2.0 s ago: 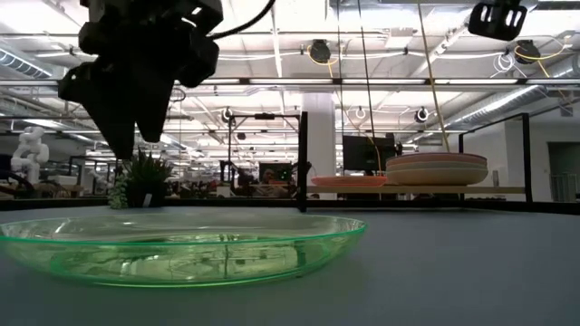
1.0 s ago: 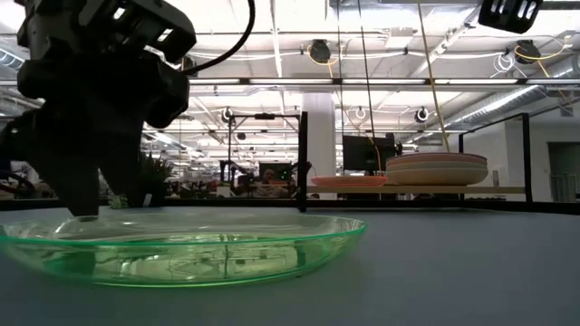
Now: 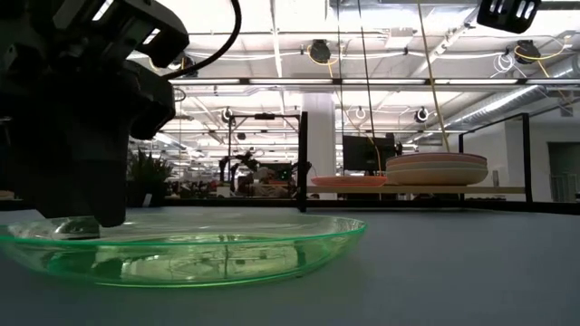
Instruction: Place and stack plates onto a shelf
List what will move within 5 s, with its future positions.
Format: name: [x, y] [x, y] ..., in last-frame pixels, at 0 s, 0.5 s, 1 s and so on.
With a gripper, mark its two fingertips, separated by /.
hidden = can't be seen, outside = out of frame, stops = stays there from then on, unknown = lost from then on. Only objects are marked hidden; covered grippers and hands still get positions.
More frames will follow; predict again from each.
transparent green plate: [181, 249] [215, 253] [349, 121] [409, 43] [394, 46] [365, 50] [351, 56] [356, 83] [360, 110] [361, 120] [364, 114]
robot's left gripper: [87, 252]/[113, 232] [126, 232]/[127, 230] [194, 158]/[194, 157] [302, 69]/[302, 68] [332, 62]/[332, 62] [322, 57]/[322, 57] [308, 47]/[308, 47] [310, 65]/[311, 65] [328, 102]/[328, 102] [326, 111]/[326, 111] [326, 112]/[326, 112]
robot's right gripper: outside outside outside outside outside outside [435, 3]/[435, 3] [428, 1]/[428, 1] outside [422, 0]/[422, 0] [407, 43]/[408, 43]

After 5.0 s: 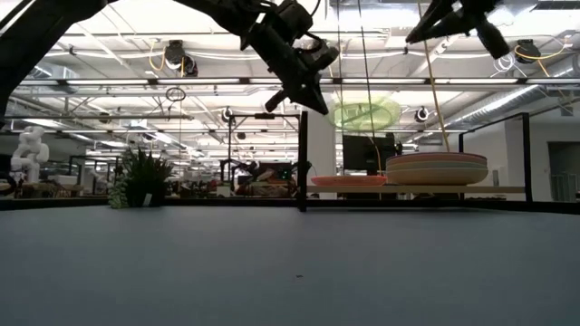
transparent green plate: [364, 114] [372, 108] [370, 108] [369, 108] [370, 108] [371, 106] [372, 106] [372, 115] [356, 134] [350, 150] [348, 164]
robot's left gripper: [326, 112]/[326, 112] [332, 107]/[333, 107] [331, 109]/[331, 109] [328, 111]/[329, 111] [330, 109]/[331, 109] [334, 107]/[334, 107] [335, 106]/[348, 92] [304, 64]/[318, 49] [294, 71]/[309, 57] stops
robot's right gripper: [407, 43]/[408, 43] [413, 80]/[426, 92] [393, 87]/[404, 102] [402, 100]/[408, 106] [404, 102]/[408, 106] [407, 104]/[408, 105] [408, 106]/[408, 106] [407, 122]/[407, 122] [389, 138]/[389, 138] [380, 157]/[380, 157] [380, 168]/[380, 168]

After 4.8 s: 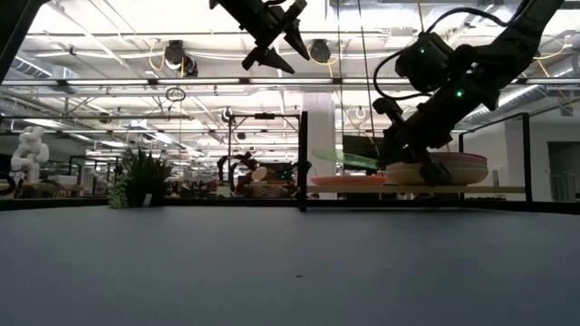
transparent green plate: [347, 159] [348, 171] [349, 179] stops
robot's left gripper: [295, 70]/[309, 57] [299, 67]/[314, 53] [302, 65]/[317, 50] [307, 62]/[321, 45] [326, 21]/[335, 6] outside outside [273, 5]/[273, 0] [225, 34]/[224, 31] [186, 55]/[184, 52] [166, 66]/[164, 63]
robot's right gripper: [379, 166]/[379, 166] [381, 167]/[382, 168] [380, 163]/[383, 169] [376, 138]/[381, 146] [382, 85]/[386, 94] [394, 39]/[394, 40] [399, 38]/[399, 38] [408, 49]/[408, 49] [420, 73]/[420, 73] [432, 97]/[432, 97] [435, 88]/[435, 88]

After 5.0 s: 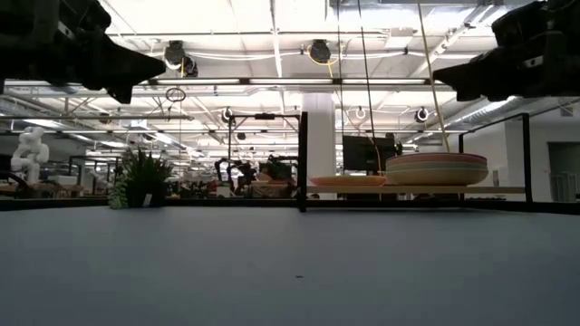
robot's left gripper: [166, 66]/[164, 63] [157, 76]/[155, 73] [150, 84]/[147, 82] [146, 84]/[144, 82] [146, 84]/[144, 81] [131, 61]/[131, 60] [131, 68]/[131, 68] [127, 69]/[127, 69] [131, 70]/[131, 70] stops
robot's right gripper: [435, 88]/[435, 88] [442, 93]/[442, 93] [453, 91]/[453, 91] [466, 91]/[466, 91] [463, 95]/[463, 95] [460, 53]/[460, 53] stops

